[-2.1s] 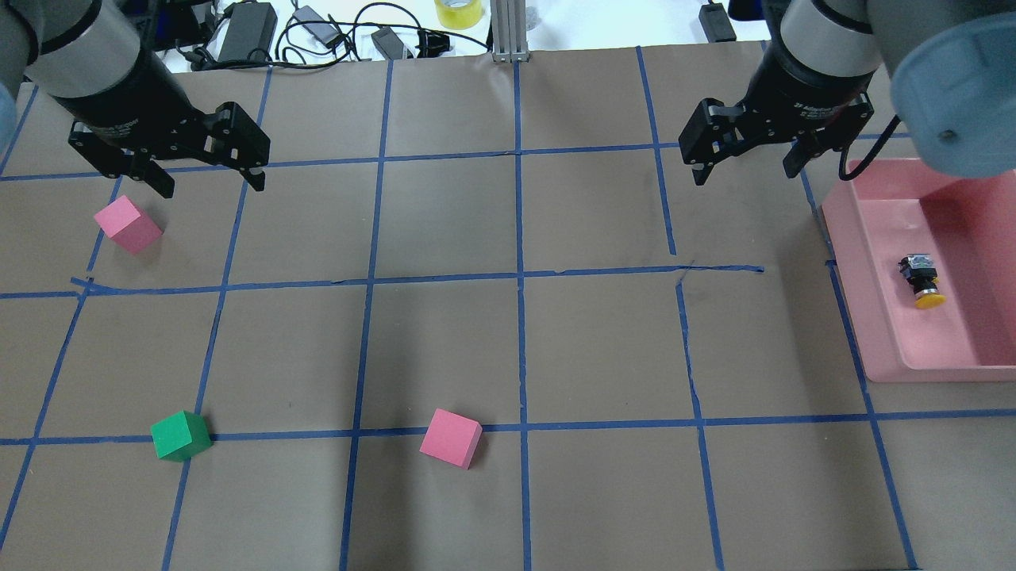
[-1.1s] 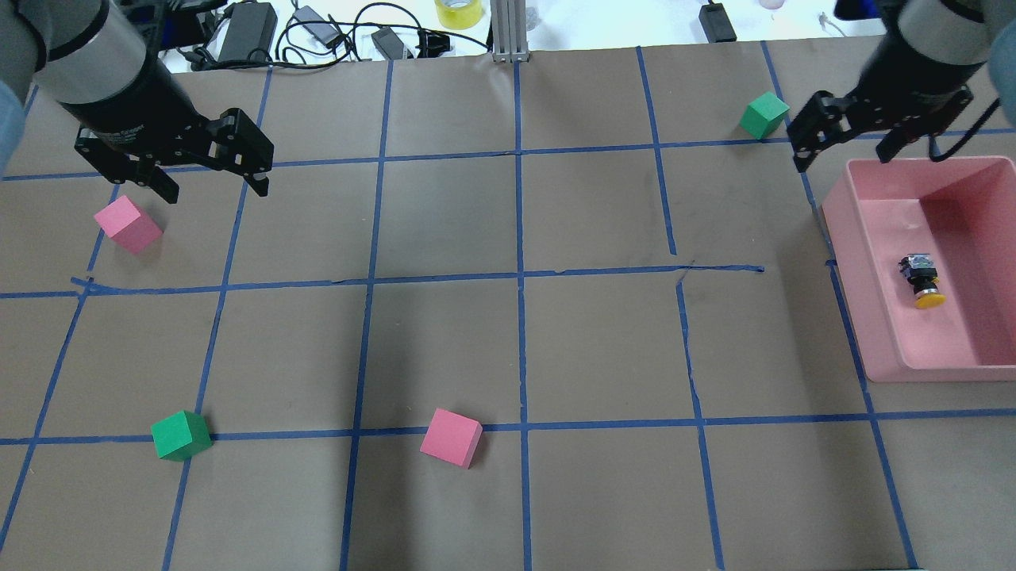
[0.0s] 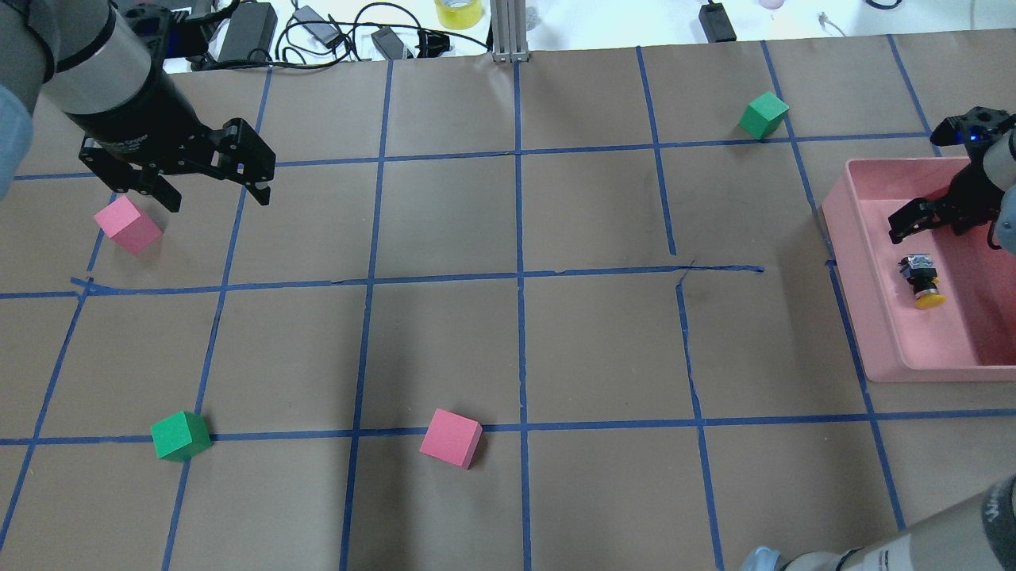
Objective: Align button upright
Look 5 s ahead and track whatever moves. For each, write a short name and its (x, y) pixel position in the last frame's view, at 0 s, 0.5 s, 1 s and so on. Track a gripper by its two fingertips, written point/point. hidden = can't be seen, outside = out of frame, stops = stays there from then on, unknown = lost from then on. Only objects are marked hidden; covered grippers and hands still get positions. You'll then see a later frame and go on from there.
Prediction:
yellow-capped black push button: (921, 281) (921, 281) (921, 281) (921, 281) (921, 281) (922, 280) (944, 270) (960, 228) (853, 177) (653, 202) (557, 228)
robot's right gripper: (897, 235)/(956, 228) (896, 240)/(954, 233) (892, 246)/(950, 239) (889, 254)/(946, 247) (887, 263)/(944, 256) (892, 269)/(937, 264) (921, 255)/(947, 251) (942, 194)/(971, 189) (827, 159)/(857, 156) (618, 177)/(645, 174) (512, 223)/(537, 219)

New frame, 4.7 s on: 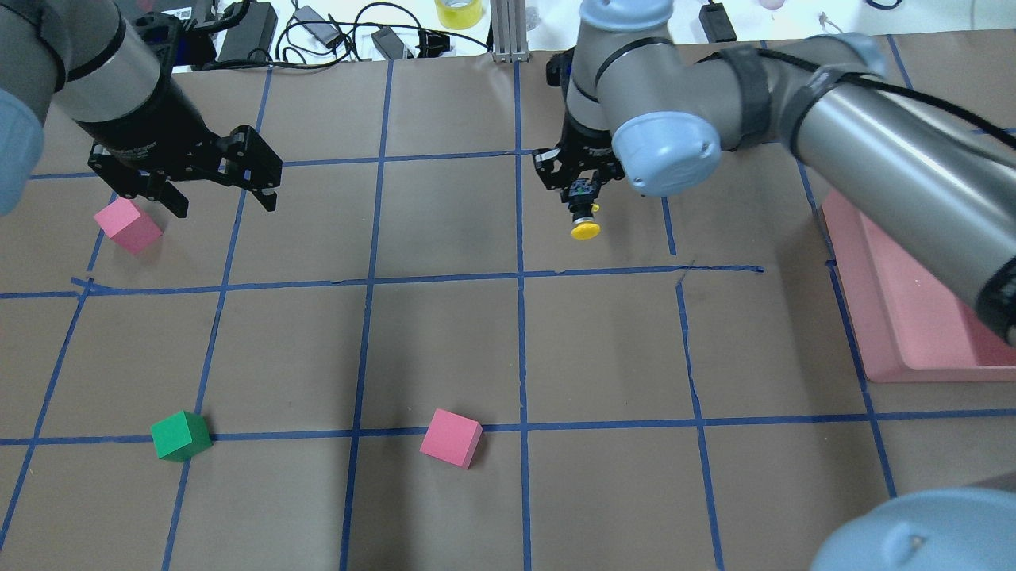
yellow-capped black push button: (584, 211) (543, 237) (505, 262) (508, 272) stops
robot's left gripper: (188, 211)/(270, 204) (188, 211)/(270, 204) (188, 211)/(270, 204) (188, 210)/(269, 203) (187, 200)/(268, 194) (185, 190)/(266, 184) (219, 190)/(293, 184) (313, 209)/(377, 202) (391, 239)/(450, 230) (434, 271)/(490, 262) (459, 278)/(513, 269)
robot's right gripper: (570, 194)/(596, 191) (497, 233)/(522, 229) (490, 248)/(514, 244) (496, 262)/(519, 257) (485, 264)/(527, 256) (508, 223)/(567, 211) (644, 171)/(721, 163) (698, 160)/(782, 149) (697, 165)/(780, 153) (694, 169)/(777, 158) (695, 158)/(780, 149)

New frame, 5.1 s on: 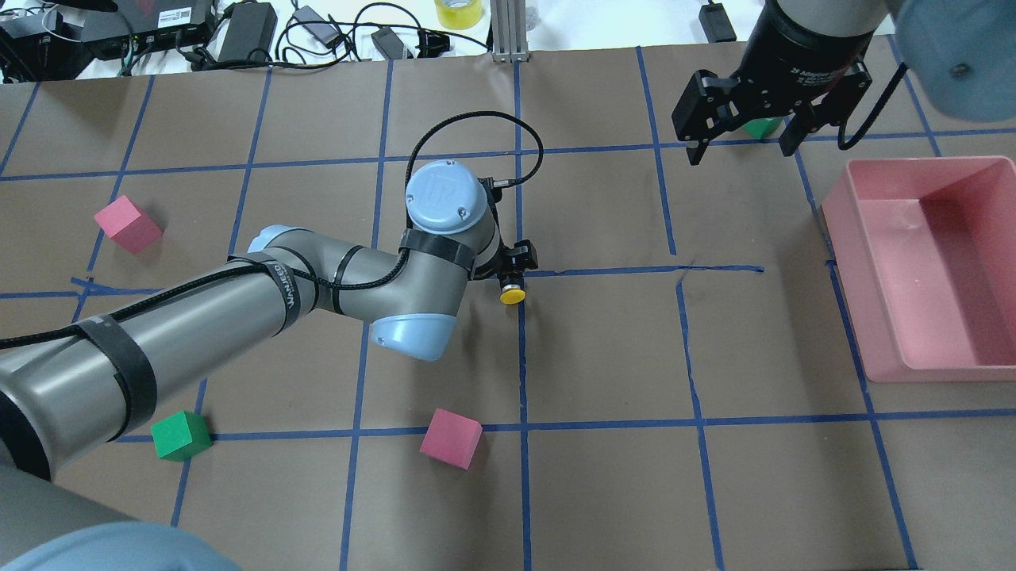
yellow-capped black push button: (510, 278) (510, 278) (508, 276) (506, 271) (511, 268) (521, 272) (532, 276) (532, 281) stops
robot's left gripper: (462, 279)/(516, 270) (479, 289)/(529, 278) (495, 292)/(521, 286) (497, 280)/(516, 274) (511, 275)/(524, 259) (546, 286)/(553, 266) (543, 286)/(547, 266) (539, 295)/(543, 275) (536, 298)/(540, 277) (515, 305)/(526, 252) (454, 272)/(470, 222)

